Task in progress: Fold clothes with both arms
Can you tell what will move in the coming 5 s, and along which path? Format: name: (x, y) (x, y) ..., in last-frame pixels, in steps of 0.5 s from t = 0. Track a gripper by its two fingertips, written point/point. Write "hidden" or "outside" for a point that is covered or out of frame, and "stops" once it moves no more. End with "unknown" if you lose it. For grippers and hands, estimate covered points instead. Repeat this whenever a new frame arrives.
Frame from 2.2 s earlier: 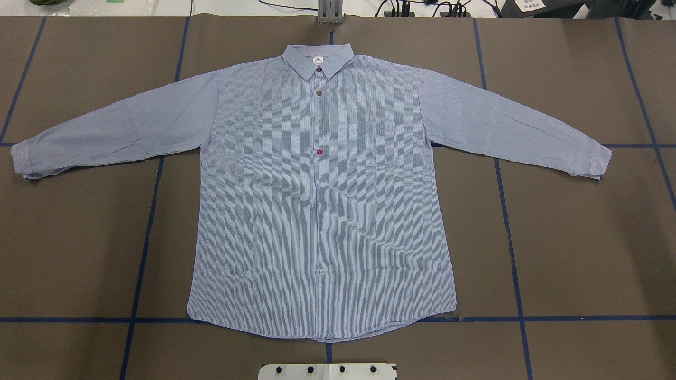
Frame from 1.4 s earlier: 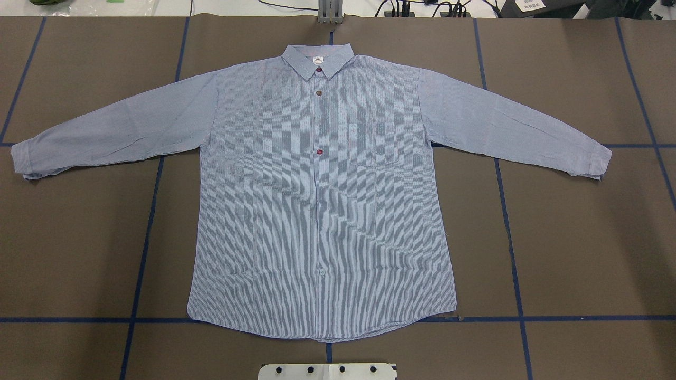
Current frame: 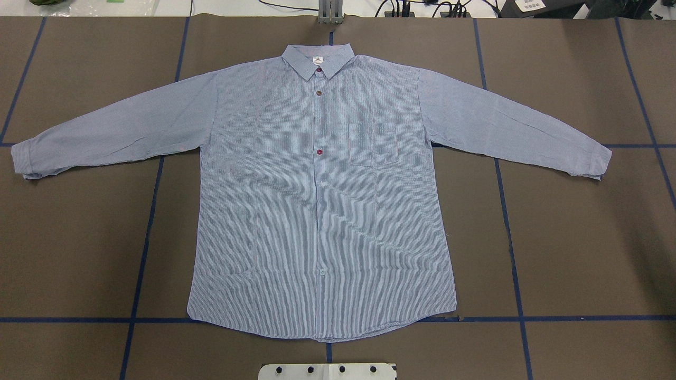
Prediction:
blue striped shirt: (315, 187) (315, 187) (315, 187) (315, 187) (315, 187) (315, 187) (315, 187) (314, 187) (308, 187) (301, 188) (298, 190)
robot's right gripper: (667, 132)/outside (619, 145)/(651, 150) (602, 152)/(620, 156) (595, 160)/(611, 164) (593, 165)/(609, 169) (590, 166)/(606, 170) (591, 166)/(598, 168) (583, 158)/(584, 158) (506, 107)/(506, 107) (395, 86)/(396, 86) (304, 102)/(304, 102)

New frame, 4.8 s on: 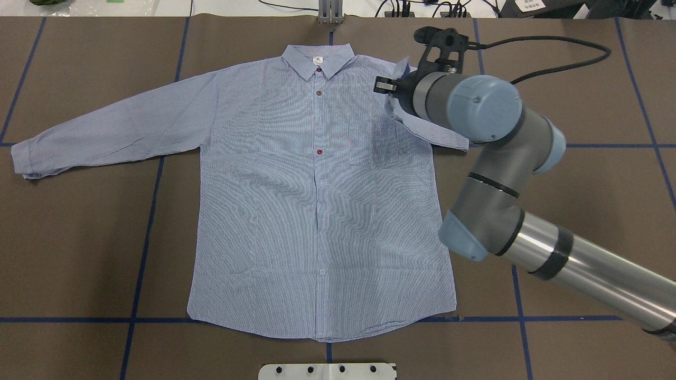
robot's left gripper: outside outside outside outside outside outside outside outside outside/(1, 168) (1, 164)/(26, 170) (11, 169)/(33, 175)
robot's right gripper: (331, 92)/(331, 92) (273, 111)/(273, 111) (254, 116)/(255, 116) (246, 121)/(259, 121) (271, 86)/(312, 89) (377, 48)/(422, 50) (510, 47)/(557, 40) (607, 65)/(649, 54) (626, 72)/(667, 60) stops

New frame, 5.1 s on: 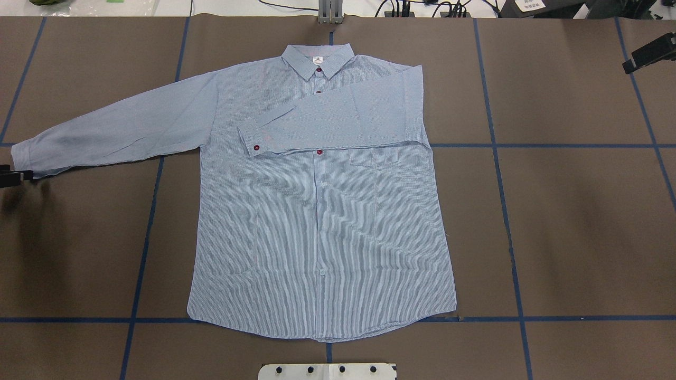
blue striped shirt: (294, 191) (294, 191) (298, 192) (302, 192) (307, 193) (312, 195) (317, 198) stops
robot's left gripper: (12, 170)/(33, 175) (25, 167)/(36, 170) (46, 159)/(46, 160) (81, 133)/(82, 133) (174, 103)/(175, 103) (283, 111)/(283, 111) (340, 135)/(341, 135) (358, 144)/(367, 145) (344, 150)/(378, 156) (305, 174)/(344, 188) (227, 206)/(266, 220)
robot's right gripper: (626, 69)/(668, 56) (626, 67)/(668, 55) (626, 67)/(667, 55) (627, 70)/(669, 58) (630, 74)/(672, 63) (631, 77)/(673, 66) (631, 76)/(673, 65) (631, 75)/(673, 66) (626, 71)/(670, 64) (580, 110)/(626, 110) (503, 186)/(551, 190)

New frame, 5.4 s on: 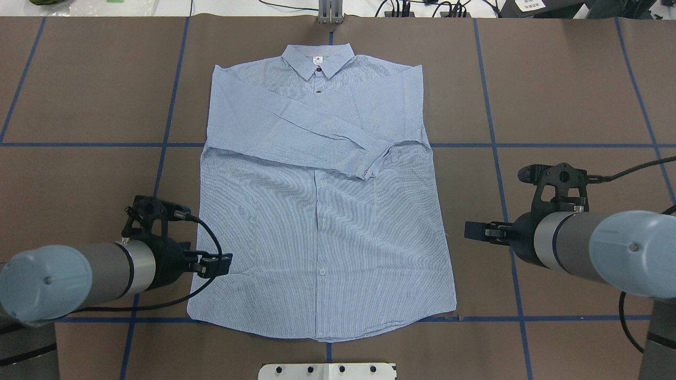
robot's left gripper: (194, 245)/(233, 256) (190, 284)/(226, 289) (190, 299)/(223, 301) (192, 310)/(219, 309) (186, 313)/(213, 311) (191, 313)/(208, 312) (202, 313)/(203, 313) (203, 312)/(204, 312) (204, 309)/(205, 309) (204, 303)/(205, 303) (204, 302)/(205, 302)
robot's right gripper: (472, 228)/(519, 233) (467, 238)/(514, 242) (467, 239)/(514, 243) (467, 239)/(514, 243) (467, 240)/(514, 244) (467, 241)/(513, 244) (469, 242)/(516, 246) (475, 254)/(520, 260) (463, 279)/(501, 289) (443, 289)/(471, 298) (441, 293)/(467, 302)

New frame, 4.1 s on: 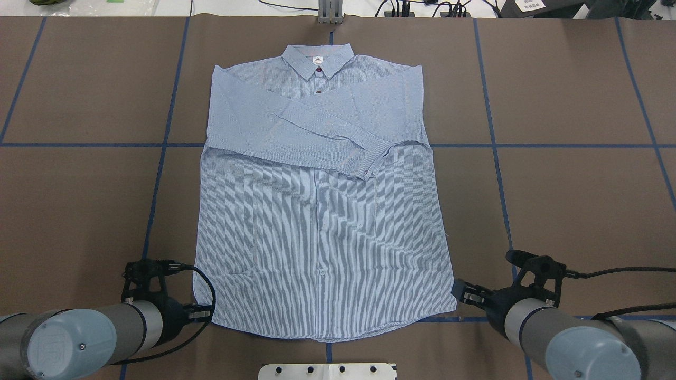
blue striped shirt: (319, 198) (319, 198) (319, 198) (319, 198) (319, 198) (321, 200) (337, 237) (332, 254) (337, 208) (332, 184) (331, 180)
robot's left gripper: (204, 308)/(205, 308) (204, 303)/(205, 303) (204, 302)/(205, 302) (204, 302)/(205, 302) (205, 302)/(205, 302) (207, 303)/(208, 303) (186, 326)/(187, 326) (167, 334)/(168, 334) (220, 220)/(221, 220) (227, 143)/(228, 143) (248, 124)/(248, 124)
robot's right gripper: (458, 283)/(493, 294) (442, 289)/(468, 299) (441, 295)/(467, 303) (442, 301)/(459, 306) (447, 303)/(451, 305) (457, 301)/(458, 301) (501, 312)/(502, 313) (506, 286)/(507, 287) (487, 205)/(488, 206) (452, 141)/(453, 141) (438, 107)/(439, 107)

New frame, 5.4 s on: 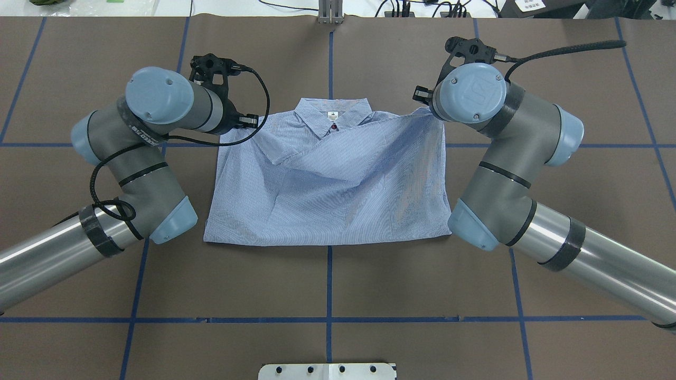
blue striped shirt: (330, 177) (331, 172) (331, 169) (331, 167) (331, 167) (331, 167) (331, 167) (326, 168) (322, 168) (314, 164) (306, 157)
robot's left gripper: (245, 123)/(246, 124) (235, 100)/(236, 100) (227, 96)/(228, 97) (216, 93)/(228, 98) (181, 124)/(212, 138) (188, 185)/(218, 194) (204, 207)/(229, 212) (219, 219)/(232, 222) (213, 220)/(213, 220) (184, 163)/(184, 163) (194, 87)/(194, 87)
robot's right gripper: (438, 104)/(439, 104) (442, 96)/(443, 97) (443, 100)/(445, 100) (437, 99)/(454, 102) (432, 96)/(471, 103) (434, 94)/(472, 101) (433, 94)/(472, 101) (433, 95)/(471, 102) (431, 97)/(470, 104) (429, 100)/(468, 106) (426, 101)/(464, 107)

